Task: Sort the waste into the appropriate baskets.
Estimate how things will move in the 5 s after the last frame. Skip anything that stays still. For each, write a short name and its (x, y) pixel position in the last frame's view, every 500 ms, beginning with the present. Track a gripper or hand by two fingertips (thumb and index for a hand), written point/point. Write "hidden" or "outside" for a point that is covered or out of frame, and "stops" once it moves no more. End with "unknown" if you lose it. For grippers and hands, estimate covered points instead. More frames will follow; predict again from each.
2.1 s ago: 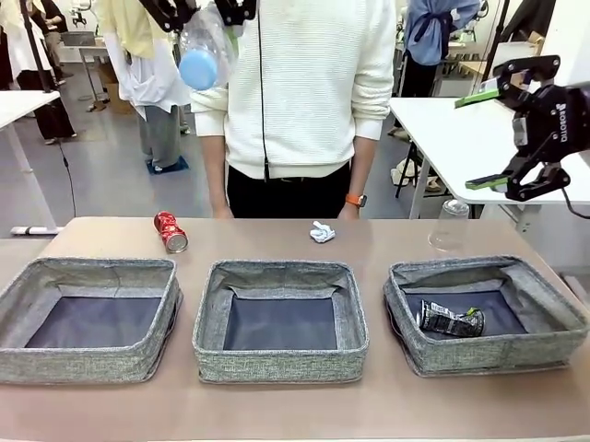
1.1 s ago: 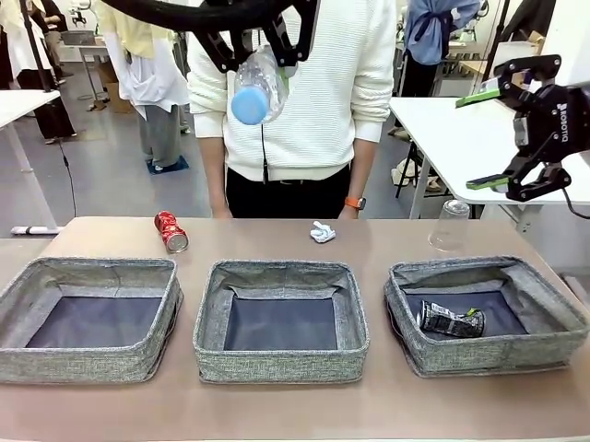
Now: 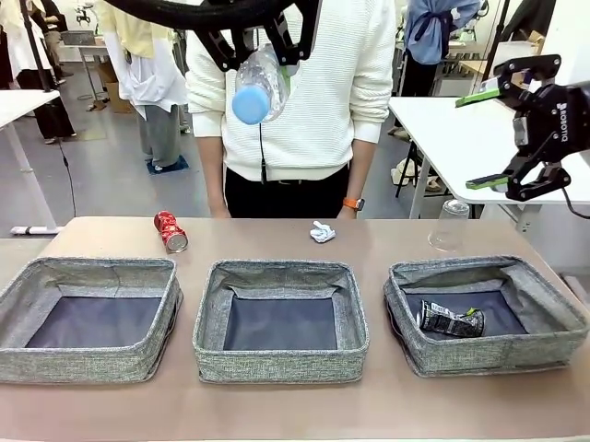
clear plastic bottle with blue cap: (262, 83) (262, 83) (262, 83) (262, 83) (265, 106) (283, 211) (300, 298) (307, 290) (299, 313) (280, 324) (290, 323)
hand on the left: (231, 227)/(224, 239) (244, 213)/(240, 221) (270, 203)/(273, 215) (282, 215)/(273, 234) (281, 216)/(271, 237) (280, 216)/(270, 237) (280, 216)/(270, 236) (280, 217)/(269, 235) (278, 217)/(266, 232) (266, 212)/(256, 223) (229, 203)/(226, 212)
hand on the right: (336, 229)/(342, 242) (336, 229)/(343, 242) (336, 229)/(342, 242) (336, 227)/(342, 239) (336, 227)/(342, 239) (336, 227)/(342, 239) (336, 227)/(342, 240) (335, 227)/(342, 240) (334, 227)/(340, 240) (328, 226)/(335, 239) (315, 223)/(321, 236)
robot's left gripper: (288, 98)/(272, 100) (288, 98)/(272, 100) (288, 98)/(272, 100) (288, 98)/(272, 100) (288, 108)/(272, 109) (304, 232)/(290, 231) (313, 285)/(301, 283) (335, 276)/(291, 269) (331, 276)/(291, 270) (339, 275)/(289, 268) (314, 231)/(264, 234)

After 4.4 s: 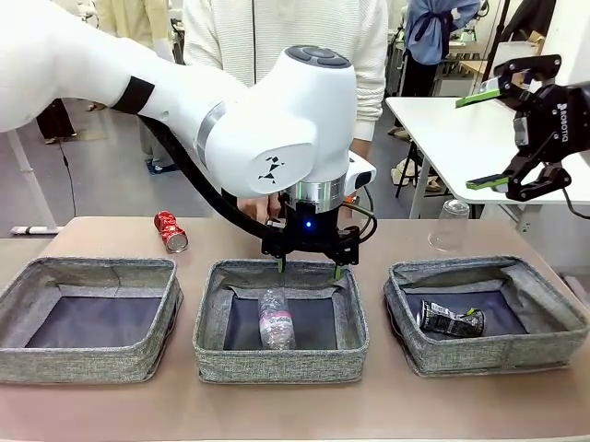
clear plastic bottle with blue cap: (277, 324) (293, 323) (279, 323) (287, 323) stops
hand on the left: (275, 215)/(262, 227) (233, 199)/(231, 207) (214, 221)/(206, 233) (204, 222)/(195, 234) (214, 222)/(206, 235) (225, 223)/(218, 236) stops
hand on the right: (331, 227)/(337, 239) (317, 224)/(324, 237) (305, 222)/(313, 235) (309, 224)/(315, 237) (316, 223)/(323, 236) (324, 223)/(330, 236) (367, 198)/(382, 212) (401, 179)/(425, 194) (402, 183)/(428, 197) (402, 185)/(431, 200) (401, 186)/(431, 201)
robot's left gripper: (338, 275)/(287, 268) (329, 244)/(278, 244) (200, 189)/(173, 215) (60, 172)/(77, 226) (66, 164)/(85, 221) (61, 163)/(81, 220) stops
robot's right gripper: (471, 182)/(459, 107) (471, 182)/(459, 107) (471, 182)/(459, 107) (471, 182)/(459, 107) (471, 182)/(459, 107) (471, 182)/(459, 107) (471, 182)/(459, 107) (471, 182)/(459, 107) (470, 184)/(458, 110) (459, 146)/(438, 97) (471, 129)/(441, 91)

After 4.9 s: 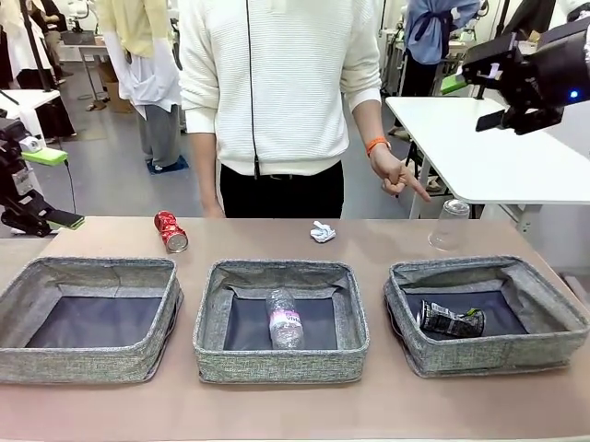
robot's right gripper: (475, 126)/(444, 89) (456, 157)/(432, 141) (485, 191)/(490, 193) (484, 194)/(488, 197) (509, 196)/(500, 203) (495, 204)/(494, 219) (473, 211)/(470, 228) (453, 220)/(451, 236) (448, 220)/(444, 234) (443, 221)/(438, 232) (439, 225)/(437, 229)

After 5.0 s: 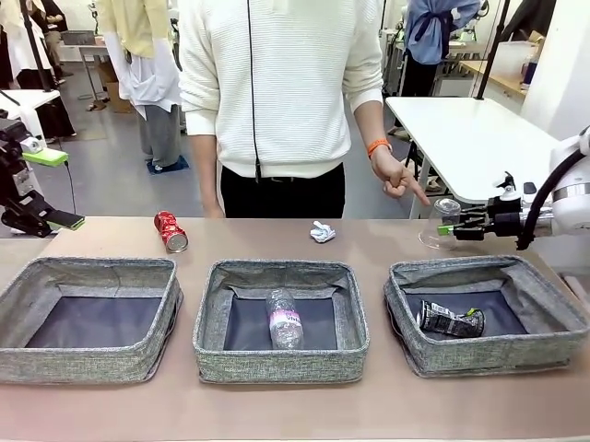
clear plastic cup: (441, 224) (443, 223) (459, 204) (486, 193) (509, 205) (519, 214) (495, 177) (435, 144) (356, 118) (330, 89) (329, 82)
hand on the left: (225, 225)/(218, 238) (224, 225)/(217, 238) (221, 225)/(213, 238) (212, 225)/(204, 238) (205, 224)/(198, 237) (206, 224)/(199, 237) (215, 224)/(208, 237) (225, 224)/(218, 237) (235, 222)/(228, 235) stops
hand on the right: (402, 188)/(429, 205) (401, 188)/(428, 205) (384, 189)/(400, 204) (348, 210)/(357, 223) (322, 223)/(329, 236) (319, 223)/(326, 236) (326, 223)/(332, 236) (333, 224)/(340, 237) (340, 225)/(347, 238) (336, 225)/(342, 238) (334, 224)/(340, 237)
robot's right gripper: (439, 225)/(437, 229) (443, 225)/(442, 227) (454, 214)/(453, 216) (489, 188)/(486, 189) (514, 215)/(512, 217) (518, 216)/(517, 217) (506, 197)/(504, 198) (433, 136)/(428, 136) (357, 114)/(347, 113) (332, 83)/(321, 83) (330, 77)/(319, 76)

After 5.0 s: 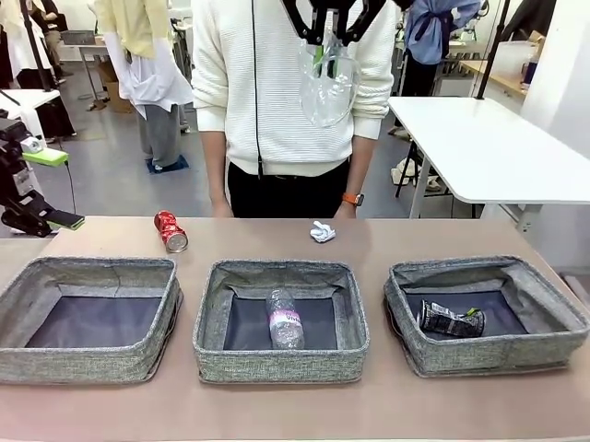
clear plastic bottle with blue cap: (286, 323) (286, 323) (286, 323) (286, 323) (286, 323) (286, 323) (286, 323) (286, 323) (286, 323) (284, 324) (270, 324)
clear plastic cup: (329, 82) (329, 82) (329, 82) (329, 82) (329, 82) (329, 82) (326, 88) (310, 130) (302, 220) (300, 284) (302, 300)
hand on the right: (334, 224)/(340, 237) (334, 223)/(340, 236) (334, 223)/(340, 236) (331, 213)/(328, 222) (313, 186)/(301, 200) (291, 189)/(290, 217) (285, 206)/(293, 236) stops
robot's right gripper: (330, 77)/(319, 76) (330, 77)/(319, 76) (330, 77)/(319, 76) (330, 77)/(319, 76) (330, 77)/(319, 76) (330, 77)/(319, 76) (329, 81)/(318, 81) (305, 124)/(295, 124) (293, 235)/(285, 235) (303, 263)/(286, 265) (318, 254)/(277, 258)

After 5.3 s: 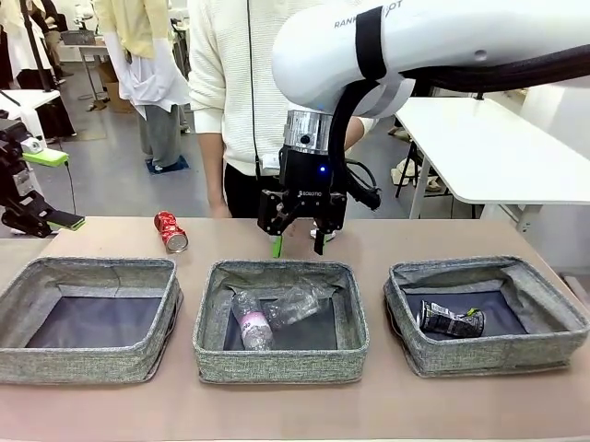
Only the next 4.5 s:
hand on the left: (231, 221)/(224, 234) (221, 222)/(213, 235) (210, 223)/(203, 236) (209, 221)/(202, 234) (213, 221)/(206, 234) (219, 203)/(210, 215) (223, 189)/(207, 202) (217, 192)/(182, 207) stops
hand on the right: (283, 205)/(291, 235) (306, 215)/(314, 236) (329, 225)/(336, 238) (314, 223)/(322, 236) (317, 224)/(324, 237) (326, 225)/(332, 238) (334, 226)/(340, 239) (338, 225)/(344, 238) stops
robot's left gripper: (62, 164)/(80, 221) (61, 164)/(80, 221) (61, 164)/(80, 221) (62, 164)/(80, 221) (62, 164)/(81, 221) (62, 164)/(81, 221) (62, 164)/(81, 221) (62, 164)/(81, 221) (96, 171)/(90, 222) (167, 176)/(128, 197)
robot's right gripper: (316, 254)/(277, 256) (316, 240)/(286, 219) (445, 230)/(437, 181) (456, 232)/(450, 180) stops

